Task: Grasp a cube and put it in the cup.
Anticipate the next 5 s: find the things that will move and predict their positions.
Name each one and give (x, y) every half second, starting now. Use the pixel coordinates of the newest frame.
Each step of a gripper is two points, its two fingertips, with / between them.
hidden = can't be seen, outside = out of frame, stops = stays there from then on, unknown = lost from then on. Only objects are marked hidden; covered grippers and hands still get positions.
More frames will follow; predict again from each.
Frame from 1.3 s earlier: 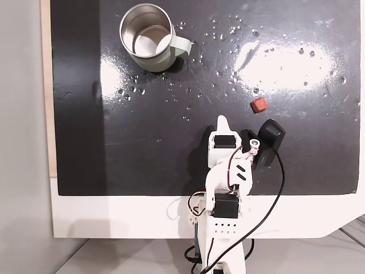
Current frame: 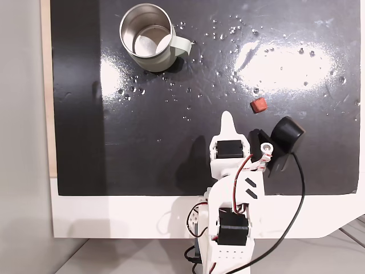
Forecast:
gripper: (229, 113)/(229, 113) (259, 104)/(259, 104) (263, 106)/(263, 106) (263, 112)/(263, 112) (259, 117)/(259, 105) (260, 120)/(261, 96) (263, 119)/(264, 96) (265, 116)/(264, 95) (262, 118)/(261, 97) (262, 115)/(260, 97) (262, 115)/(261, 106)

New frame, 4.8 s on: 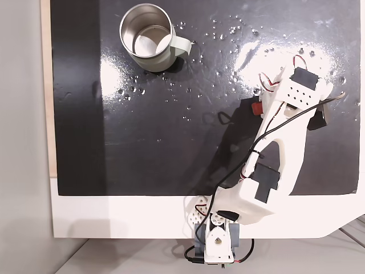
small red cube: (258, 108) (259, 108) (262, 100) (269, 90) (268, 66) hidden hidden hidden hidden hidden hidden
gripper: (262, 115)/(261, 104) (263, 115)/(262, 105) (266, 105)/(266, 94) (279, 100)/(281, 87) (262, 65)/(264, 51) (214, 43)/(214, 30) (182, 25)/(179, 12) (139, 33)/(133, 22) (142, 36)/(137, 25) (144, 37)/(130, 8) (143, 36)/(129, 8)

